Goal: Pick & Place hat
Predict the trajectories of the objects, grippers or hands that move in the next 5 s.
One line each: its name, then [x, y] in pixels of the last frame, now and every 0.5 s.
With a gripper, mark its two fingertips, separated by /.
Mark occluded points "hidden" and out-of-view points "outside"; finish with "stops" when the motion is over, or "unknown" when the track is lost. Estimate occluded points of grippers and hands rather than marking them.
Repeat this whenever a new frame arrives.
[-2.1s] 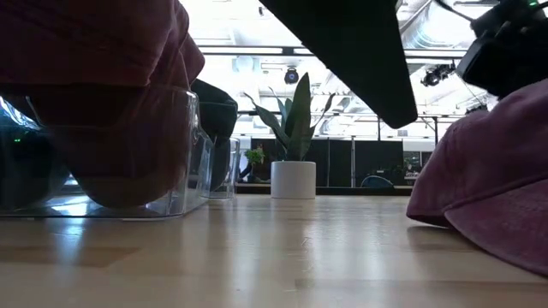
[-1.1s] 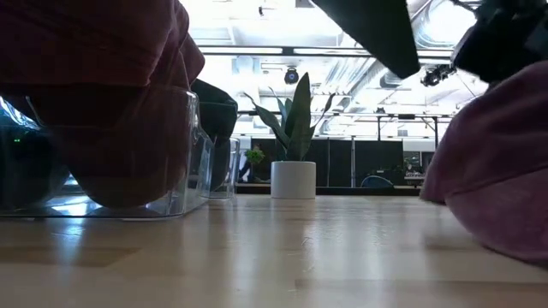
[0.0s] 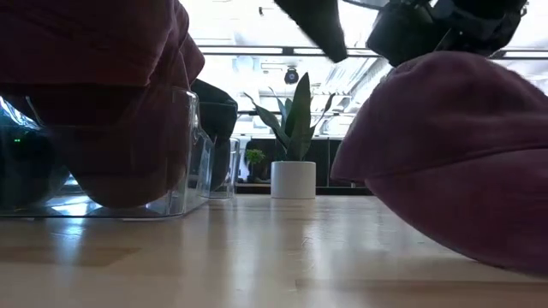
maroon baseball cap: [462, 161] [466, 161] [470, 161] [472, 160] [473, 160] [495, 111] [490, 109] [484, 108] [485, 104] [485, 99] [470, 88]
robot's left gripper: [338, 22]/[338, 21] [371, 6]/outside [373, 4]/outside outside outside outside [317, 9]/outside [390, 9]/outside outside outside outside
robot's right gripper: [455, 17]/[417, 69] [476, 109]/[448, 156] outside/[512, 134] outside/[530, 71] [546, 71]/[526, 97] outside [446, 50]/[446, 50] [480, 21]/[479, 22] outside outside outside

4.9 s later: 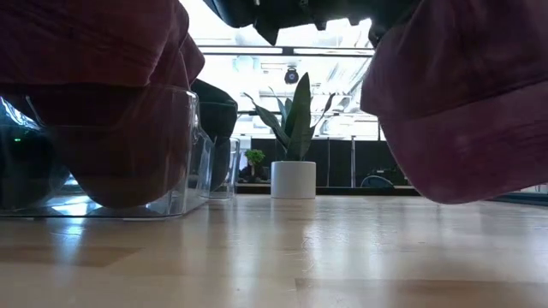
maroon baseball cap: [473, 89] [461, 82] [448, 66] [388, 29] [274, 3] [199, 20] [153, 39] [152, 62] [150, 86] stops
robot's right gripper: outside outside outside outside outside/[510, 17] outside/[510, 19] outside/[509, 16] outside/[501, 18] stops

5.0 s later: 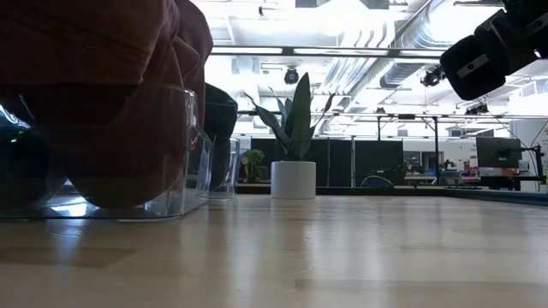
robot's left gripper: outside [172, 6]/[171, 5] outside outside outside outside [31, 34]/[31, 34] [37, 61]/[41, 61] outside outside outside
robot's right gripper: outside/[502, 22] outside/[502, 22] outside/[501, 22] outside/[501, 24] outside/[500, 25] outside/[501, 30] outside/[503, 29] outside/[497, 32] outside/[497, 31] outside/[496, 29] outside/[501, 29]

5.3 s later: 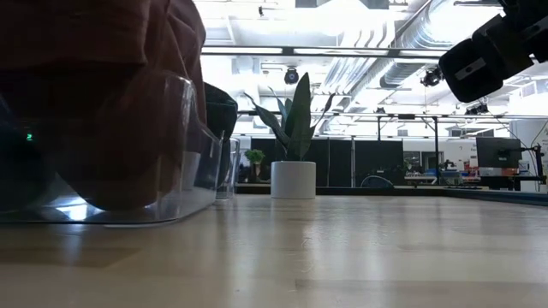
maroon baseball cap: [142, 89] [152, 92] [157, 92] stops
dark blue baseball cap: [14, 156] [19, 134] [21, 98] [138, 35] [208, 4] [352, 27] [383, 105] [409, 144] [441, 171] [446, 169] [451, 168]
robot's left gripper: outside outside [72, 25]/[72, 25] outside outside outside [347, 42]/[347, 42] [381, 37]/[381, 37] [406, 126]/[406, 126] [433, 115]/[433, 115] [438, 112]/[438, 112]
robot's right gripper: outside/[496, 31] outside/[496, 31] outside/[496, 32] outside/[496, 31] outside/[496, 30] [543, 58]/[508, 84] [537, 145]/[528, 151] [537, 130]/[535, 130] outside/[540, 98] outside outside

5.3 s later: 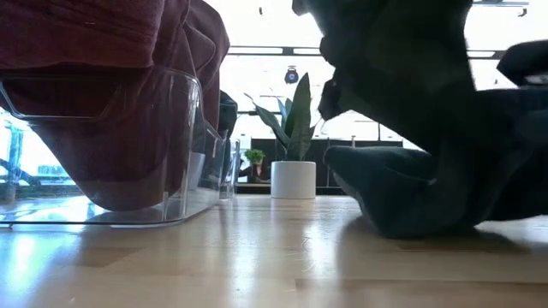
dark blue baseball cap: [454, 167] [484, 180] [485, 181] [488, 172] [488, 174] [488, 178] [490, 171] [501, 163] [498, 167] [481, 179] [485, 139]
robot's left gripper: [455, 102]/[477, 86] [493, 98]/outside [490, 201]/outside [453, 70]/[497, 51] outside outside [532, 86]/outside outside outside [457, 94]/[512, 79] outside

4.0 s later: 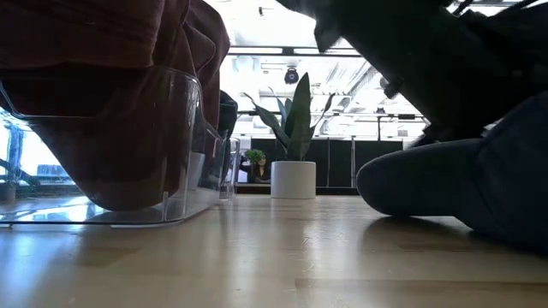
dark blue baseball cap: [498, 167] [481, 179] [485, 139] hidden [546, 141] [518, 158] [511, 175] [509, 179] [508, 185] [507, 190] [505, 192]
robot's left gripper: outside [457, 94]/[512, 79] outside outside outside [415, 32]/[459, 25] [458, 50]/[525, 18] [459, 135]/[520, 108] [430, 161]/[484, 140] [468, 186]/[471, 185] [461, 85]/[461, 85]
robot's right gripper: outside outside outside outside outside [516, 65]/[483, 101] [503, 83]/[473, 106] outside outside outside outside

